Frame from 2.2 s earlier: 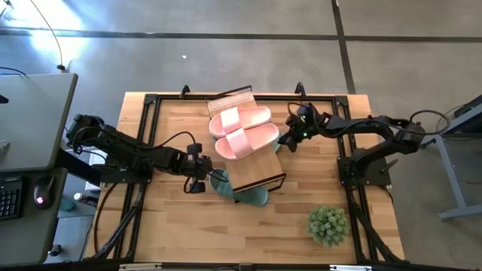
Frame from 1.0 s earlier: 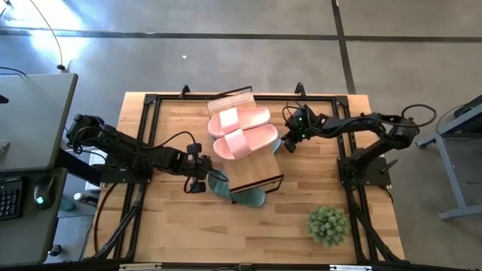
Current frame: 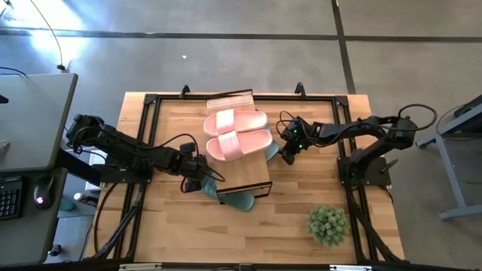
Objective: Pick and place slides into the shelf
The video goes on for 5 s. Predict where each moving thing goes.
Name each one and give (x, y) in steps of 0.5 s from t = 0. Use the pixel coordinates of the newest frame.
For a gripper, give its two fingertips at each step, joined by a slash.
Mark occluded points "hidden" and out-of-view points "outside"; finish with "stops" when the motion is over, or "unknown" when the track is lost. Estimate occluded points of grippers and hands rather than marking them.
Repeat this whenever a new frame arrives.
teal slide: (227, 192) (227, 191) (227, 191) (224, 192) (221, 193) (219, 196) stops
robot's right gripper: (279, 153)/(279, 153) (282, 136)/(282, 136) (277, 138)/(277, 138) (276, 146)/(276, 146) (276, 152)/(276, 152) (277, 158)/(277, 158) (282, 144)/(282, 144) (292, 162)/(292, 162) (282, 175)/(282, 175) (268, 178)/(268, 178) (256, 178)/(256, 178)

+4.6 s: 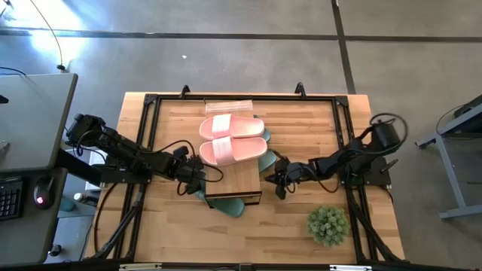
teal slide: (218, 196) (218, 196) (217, 195) (217, 193) (216, 193) (216, 193) (216, 193) (217, 193) (217, 193) (214, 191) (210, 187)
robot's left gripper: (198, 169)/(198, 169) (198, 169)/(198, 169) (199, 168)/(199, 168) (200, 171)/(200, 171) (194, 178)/(194, 178) (188, 188)/(189, 189) (191, 184)/(193, 191) (196, 186)/(198, 192) (200, 190)/(202, 195) (200, 193)/(200, 193) (195, 183)/(195, 184)
robot's right gripper: (265, 179)/(265, 179) (255, 175)/(255, 175) (251, 174)/(251, 174) stops

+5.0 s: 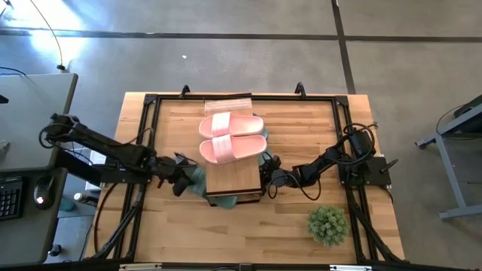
teal slide: (210, 187) (205, 185) (200, 182) (196, 181) (196, 186) stops
robot's left gripper: (195, 183)/(195, 184) (186, 174)/(186, 174) (183, 175)/(183, 175) (180, 184)/(180, 184) (181, 191)/(181, 191) (182, 193)/(184, 193) (179, 191)/(183, 195) (176, 191)/(182, 197) (168, 189)/(172, 195) (153, 198)/(156, 206) (163, 207)/(163, 209)

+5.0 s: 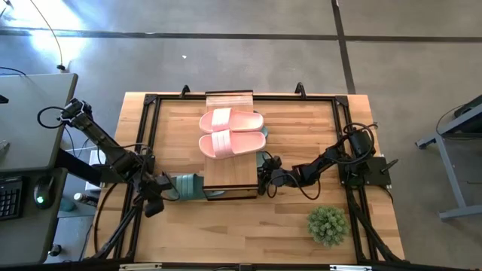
teal slide: (195, 187) (195, 187) (196, 187) (198, 187) (199, 187) (205, 187) (210, 187) stops
robot's left gripper: (163, 207)/(163, 209) (152, 190)/(152, 191) (159, 186)/(159, 186) (160, 190)/(160, 190) (168, 191)/(168, 191) (176, 189)/(176, 189) (175, 188)/(175, 188) (176, 188)/(176, 188) stops

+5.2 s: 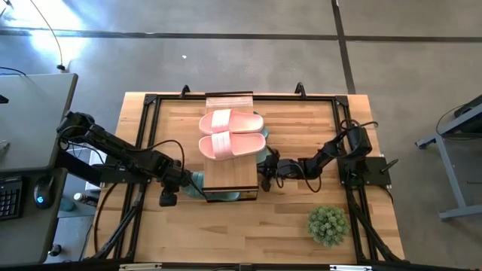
robot's left gripper: (178, 191)/(178, 191) (179, 192)/(179, 192) (178, 196)/(178, 196) (172, 189)/(172, 189) (172, 177)/(172, 177) (180, 174)/(180, 174) (185, 179)/(185, 179) (182, 179)/(182, 179) (183, 181)/(183, 181) (175, 176)/(175, 176) (178, 184)/(178, 184)

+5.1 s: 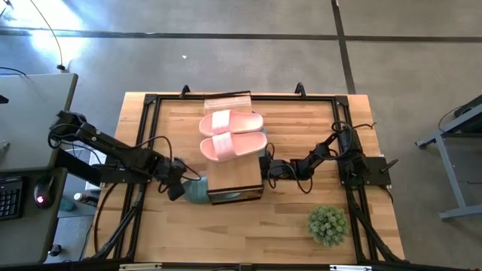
teal slide: (212, 189) (216, 190) (216, 190) (217, 190) (217, 190) (219, 191) stops
robot's right gripper: (245, 170)/(245, 170) (245, 170)/(245, 170) (246, 168)/(246, 168) (249, 168)/(249, 168) (251, 167)/(251, 167) (253, 167)/(253, 167) (256, 161)/(256, 161) (257, 166)/(257, 166) (258, 164)/(258, 164) (260, 165)/(260, 165) (265, 166)/(265, 166)

